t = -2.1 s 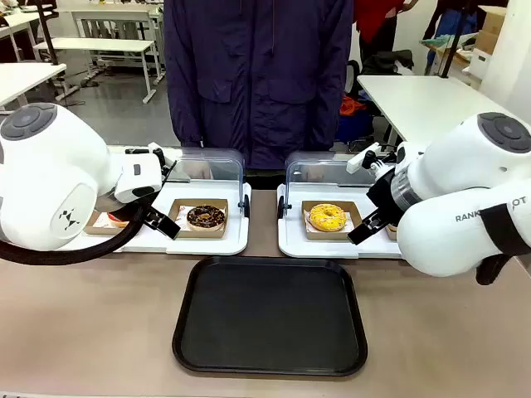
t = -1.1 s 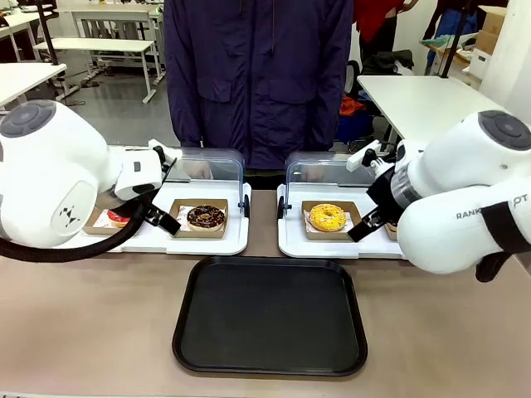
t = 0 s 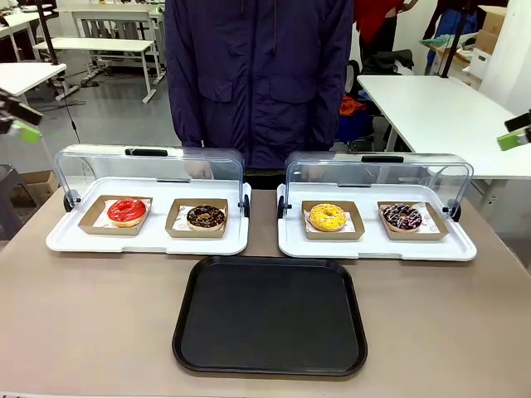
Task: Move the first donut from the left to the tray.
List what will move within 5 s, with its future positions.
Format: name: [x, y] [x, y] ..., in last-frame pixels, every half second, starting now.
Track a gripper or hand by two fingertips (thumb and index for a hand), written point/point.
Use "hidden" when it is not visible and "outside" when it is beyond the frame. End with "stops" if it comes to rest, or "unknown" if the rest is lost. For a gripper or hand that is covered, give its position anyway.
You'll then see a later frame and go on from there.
robot's left gripper: [36, 141]/[39, 122] [4, 153]/[12, 130] outside/[3, 135] outside stops
robot's right gripper: [507, 129]/[500, 143] [520, 137]/[518, 149] outside outside stops

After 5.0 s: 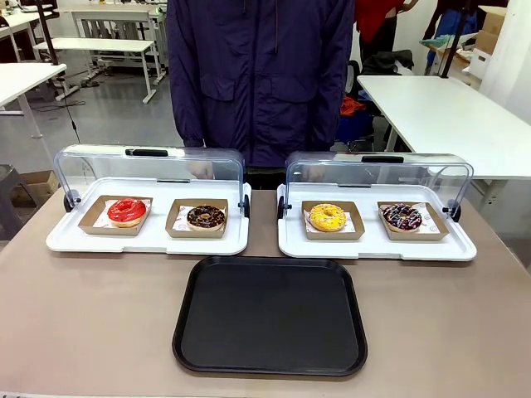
hand on the left: [211, 177]/[202, 184] [190, 163]/[182, 173] [120, 105]/[116, 128] [115, 122]/[108, 144] [112, 129]/[105, 151] stops
hand on the right: [305, 178]/[313, 185] [305, 178]/[313, 185] [304, 178]/[312, 185] [303, 178]/[311, 185] [298, 176]/[305, 183] [290, 172]/[295, 180] [293, 175]/[300, 182] [305, 179]/[313, 186] stops
robot's left gripper: outside outside outside outside outside outside [18, 185]/[37, 160] [52, 245]/[72, 214] [68, 249]/[85, 216] [81, 241]/[97, 211] [81, 239]/[96, 211]

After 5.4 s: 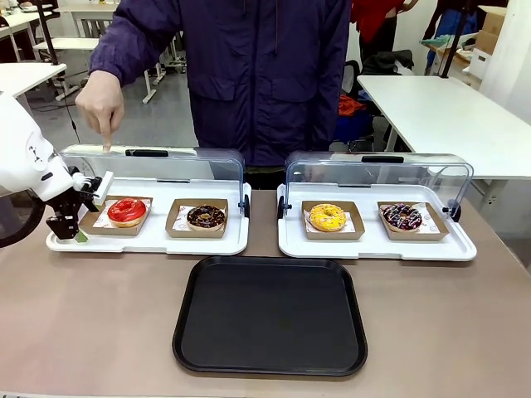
red glazed donut in cardboard box: [117, 214] [117, 214] [118, 214] [119, 213] [119, 212] [119, 198] [147, 202] [181, 210] [215, 218] [233, 222] [257, 242]
hand on the left: [114, 129]/[107, 152] [114, 129]/[107, 152] [114, 129]/[107, 152] [128, 130]/[119, 143] [144, 131]/[134, 133] [198, 169]/[190, 174] [209, 176]/[201, 182] stops
robot's left gripper: [83, 240]/[97, 213] [89, 238]/[98, 219] [91, 233]/[94, 227] [92, 232]/[92, 232] [92, 232]/[92, 232] [91, 220]/[91, 220] [103, 212]/[104, 211] [143, 224]/[143, 224] [181, 242]/[181, 242] [183, 244]/[183, 243] [237, 278]/[237, 277]

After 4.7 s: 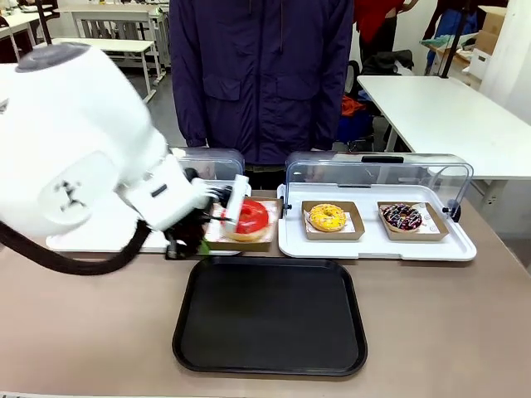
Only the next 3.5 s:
red glazed donut in cardboard box: [240, 223] [263, 256] [280, 291] [280, 297] [279, 302] [278, 308] stops
robot's left gripper: [205, 250]/[205, 249] [244, 297]/[244, 296] [251, 322]/[251, 321] [254, 334]/[254, 333] [251, 342]/[252, 337] [251, 347]/[254, 327] [248, 343]/[251, 296] [231, 331]/[238, 279]

